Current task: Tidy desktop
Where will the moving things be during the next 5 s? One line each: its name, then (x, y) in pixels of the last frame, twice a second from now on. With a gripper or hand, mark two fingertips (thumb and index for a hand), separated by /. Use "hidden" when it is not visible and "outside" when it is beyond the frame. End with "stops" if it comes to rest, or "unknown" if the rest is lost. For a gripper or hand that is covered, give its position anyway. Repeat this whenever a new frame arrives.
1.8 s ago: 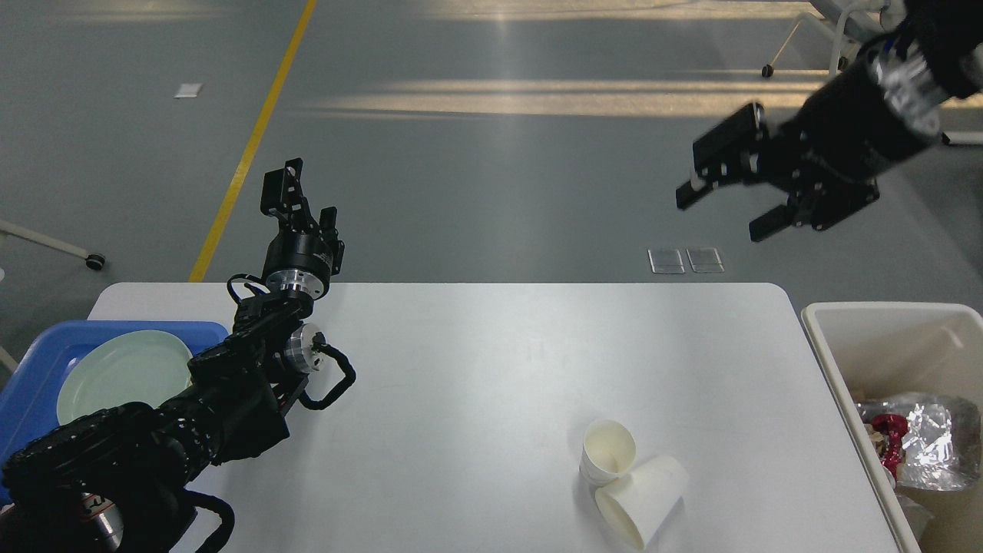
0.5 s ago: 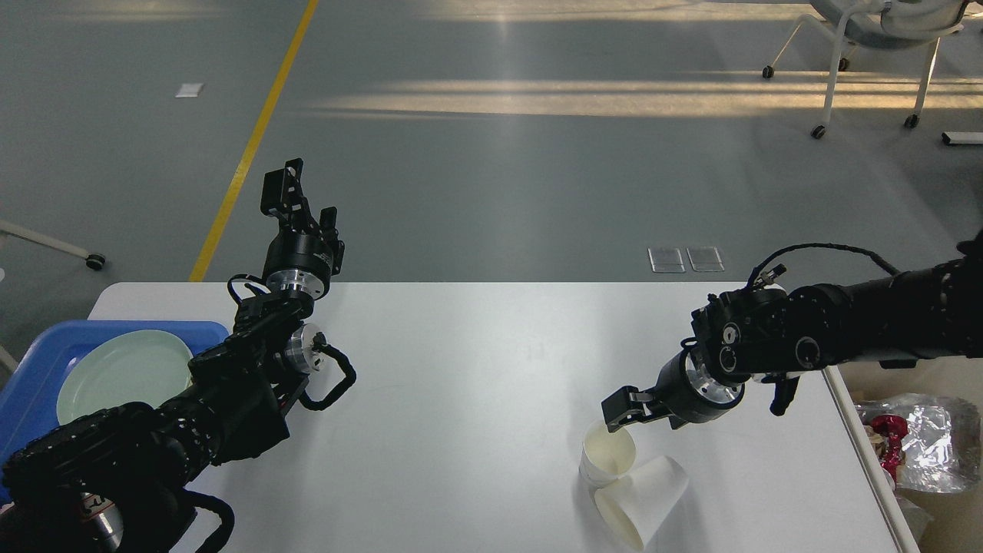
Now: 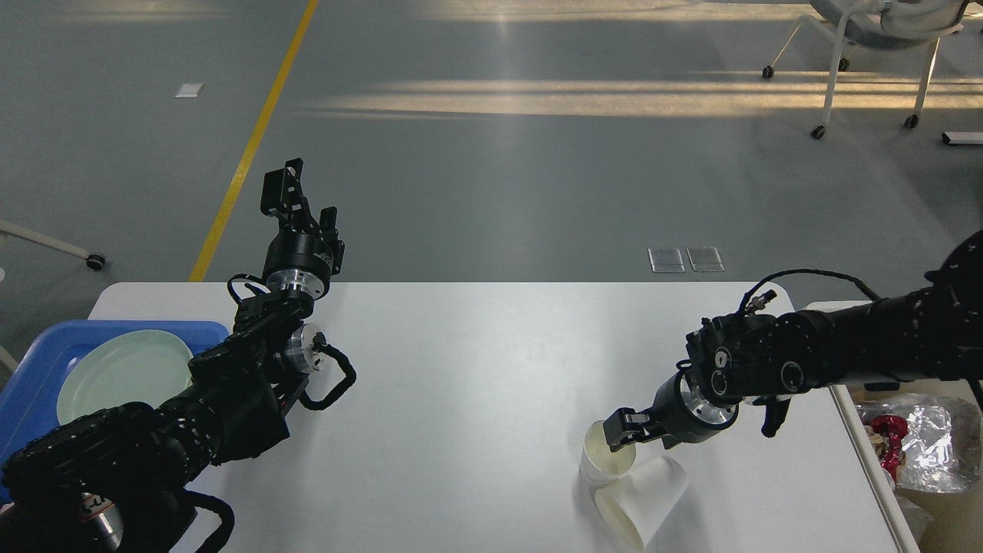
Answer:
white paper cup: (607, 455) (619, 447) (621, 363) (624, 272) hidden (789, 156) (845, 318) (872, 392) hidden hidden hidden
robot's right gripper: (617, 443)/(655, 442) (640, 443)/(640, 443) (636, 400)/(636, 400) (660, 161)/(660, 161) outside (809, 217)/(809, 217) (889, 321)/(911, 325) (901, 316)/(976, 325) (844, 301)/(913, 313) (734, 216)/(794, 250) (688, 67)/(751, 119)

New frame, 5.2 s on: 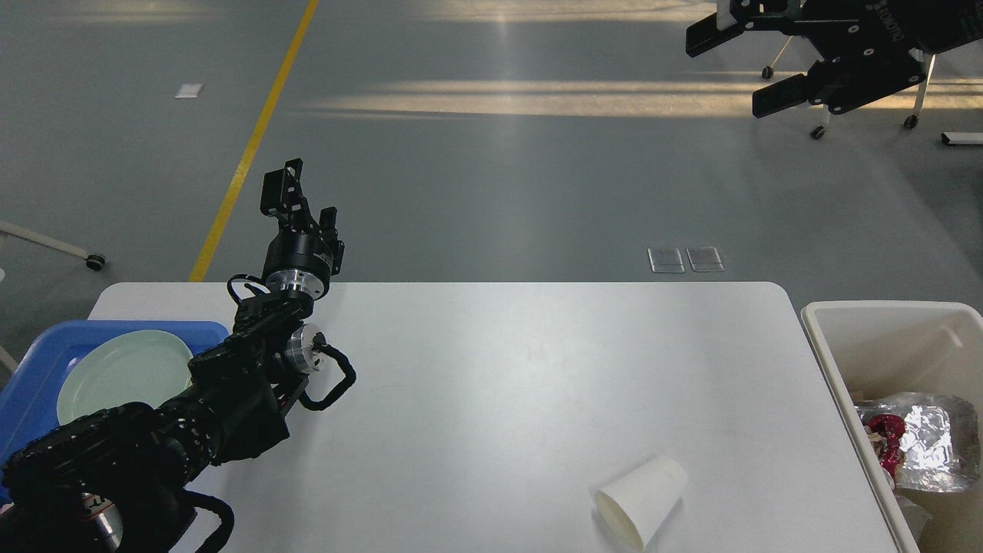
white paper cup: (641, 501) (641, 501) (641, 501) (641, 501) (641, 501) (645, 498) (655, 470) (670, 430) (687, 384) (670, 348) (669, 330)
robot's right gripper: (677, 48)/(740, 103) (660, 250)/(723, 284) (619, 396)/(680, 414) (619, 448)/(680, 463) (595, 491)/(654, 494) (618, 509)/(675, 504) (626, 500)/(676, 495) (671, 466)/(681, 466) (686, 456)/(690, 455) (675, 333)/(724, 340) (631, 249)/(681, 281)

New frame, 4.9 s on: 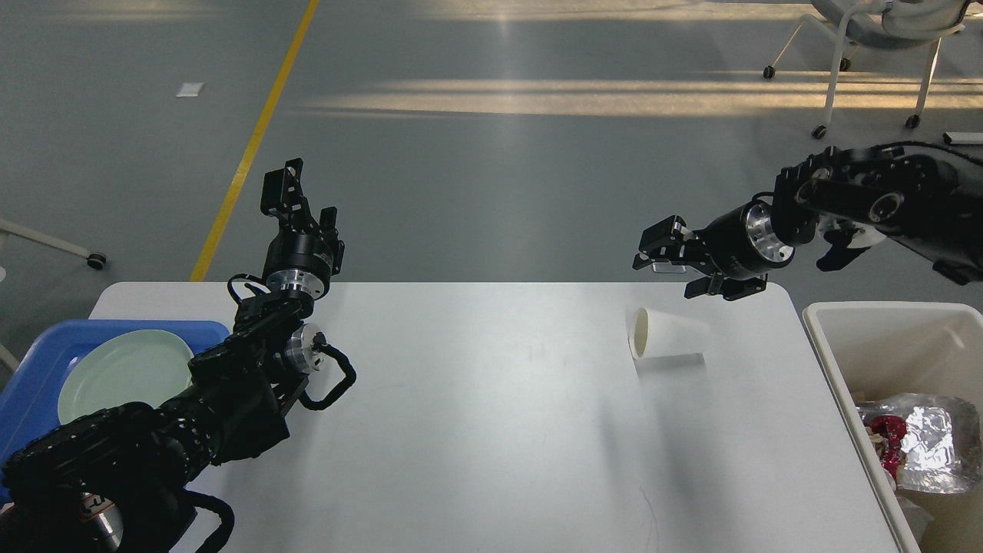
white paper cup: (670, 333) (666, 319) (665, 320) (666, 325) (664, 308) (665, 320) (664, 313) (664, 312) (664, 311) (664, 315) (667, 328)
hand on the left: outside outside outside outside outside outside (54, 249)/(49, 258) (93, 245)/(87, 254) (131, 241)/(125, 251) (170, 239)/(164, 249) (209, 240)/(205, 249)
hand on the right: outside outside outside outside (22, 241)/(26, 251) (76, 244)/(80, 254) (145, 251)/(149, 262) (237, 261)/(243, 270) (329, 271)/(337, 279) (449, 278)/(465, 281) (610, 283)/(646, 283)
robot's right gripper: (633, 261)/(681, 288) (648, 163)/(701, 205) (608, 248)/(652, 290) (639, 303)/(679, 346) (635, 312)/(659, 364) (632, 298)/(640, 353) (639, 300)/(641, 354) (659, 300)/(657, 350) (657, 303)/(652, 347) (655, 305)/(651, 345) (659, 298)/(654, 353)

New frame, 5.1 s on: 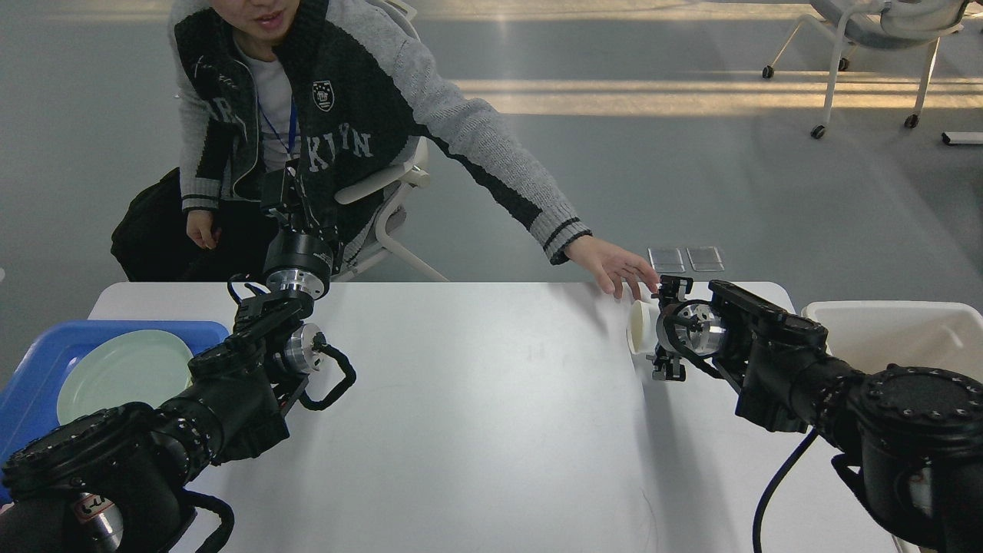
white paper cup: (667, 329) (662, 340) (665, 349) (668, 352) (655, 335) (634, 234) (608, 121) (645, 115) (800, 237) (933, 371) (949, 462)
hand on the left: (214, 240)/(210, 249) (243, 241)/(238, 250) (253, 236)/(245, 244) (233, 220)/(224, 229) (189, 192)/(179, 201) (132, 173)/(120, 182) (65, 159)/(53, 167) (12, 154)/(2, 163) outside outside outside
hand on the right: (617, 287)/(656, 290) (587, 265)/(608, 267) outside (243, 238)/(240, 270) (173, 217)/(167, 235) (86, 190)/(79, 204) (16, 172)/(10, 186) (3, 178)/(0, 190) outside outside outside
robot's right gripper: (659, 298)/(654, 353) (660, 302)/(655, 356) (665, 327)/(665, 373) (662, 346)/(662, 354) (646, 344)/(646, 344) (646, 255)/(646, 255) (625, 128)/(625, 128) (648, 119)/(648, 119) (812, 265)/(812, 265) (954, 360)/outside (953, 395)/outside

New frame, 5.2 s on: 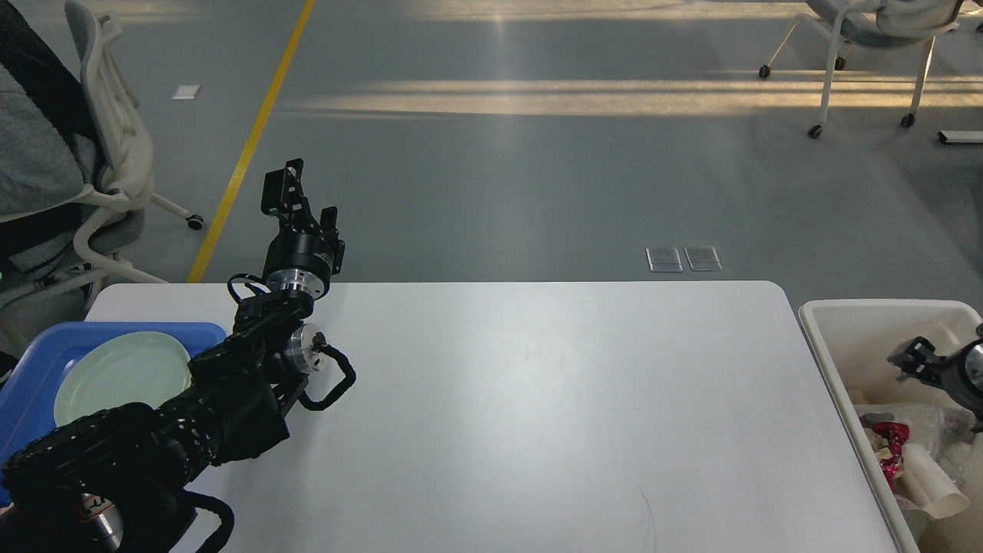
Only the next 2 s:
robot's right gripper: (905, 377)/(972, 423) (748, 218)/(819, 249) (597, 98)/(686, 117) (552, 84)/(620, 114) (552, 59)/(575, 125)

